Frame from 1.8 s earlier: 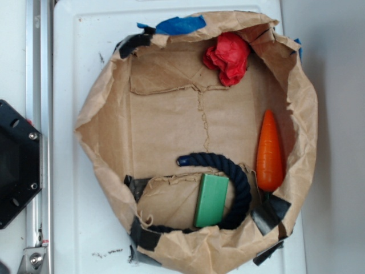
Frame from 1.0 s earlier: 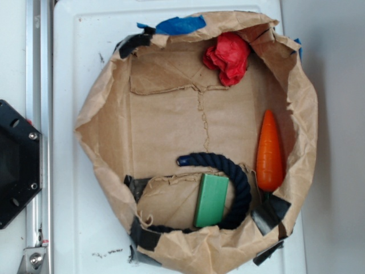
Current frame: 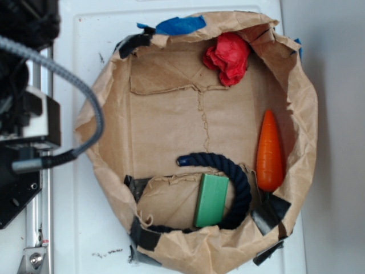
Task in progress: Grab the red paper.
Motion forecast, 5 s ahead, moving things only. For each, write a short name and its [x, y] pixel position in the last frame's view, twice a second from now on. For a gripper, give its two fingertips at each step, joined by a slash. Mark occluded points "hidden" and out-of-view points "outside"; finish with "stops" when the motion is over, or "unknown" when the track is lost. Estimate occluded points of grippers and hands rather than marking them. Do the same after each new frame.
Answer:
robot's right gripper: [50, 30]/[59, 113] [139, 57]/[143, 130] [159, 64]/[188, 128] [160, 58]/[196, 108] [192, 59]/[227, 107] [201, 50]/[237, 99] [195, 54]/[226, 101] [196, 53]/[227, 100] [198, 54]/[231, 101] [210, 100]/[243, 150] [190, 112]/[220, 157]

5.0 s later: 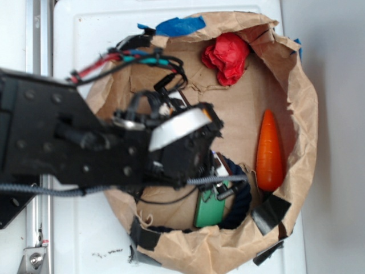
crumpled red paper: [227, 58] [227, 58] [228, 54] [228, 53] [228, 53] hidden [230, 62] [226, 62] [220, 82] [220, 113] [214, 128]
robot's right gripper: [190, 112]/[220, 157] [190, 88]/[219, 132] [204, 70]/[235, 111] [204, 62]/[236, 102] [196, 55]/[235, 88] [208, 42]/[247, 74] [216, 35]/[252, 66] [224, 38]/[250, 62] [219, 71]/[242, 100] [243, 113]/[263, 152] [206, 114]/[224, 156]

